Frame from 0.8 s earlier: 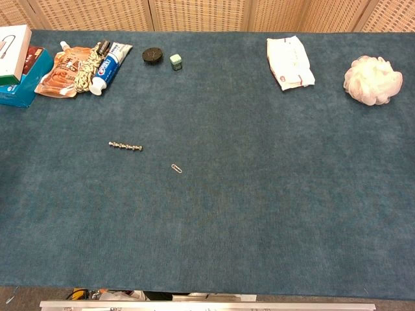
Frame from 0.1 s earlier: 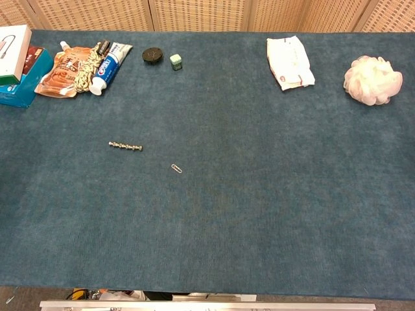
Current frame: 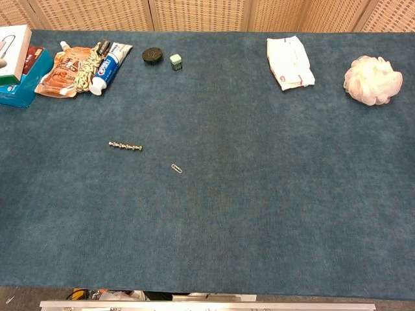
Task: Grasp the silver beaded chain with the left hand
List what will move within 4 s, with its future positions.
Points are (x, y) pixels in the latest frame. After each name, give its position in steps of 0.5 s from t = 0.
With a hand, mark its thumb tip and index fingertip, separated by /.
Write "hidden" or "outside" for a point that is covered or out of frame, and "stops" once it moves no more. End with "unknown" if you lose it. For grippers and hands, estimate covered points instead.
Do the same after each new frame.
left robot hand: outside outside (92, 134)/(103, 115) (105, 143)/(110, 129) (112, 148)/(115, 136) (115, 147)/(116, 139) (116, 148)/(116, 141) (117, 146)/(116, 140) (119, 142)/(119, 136)

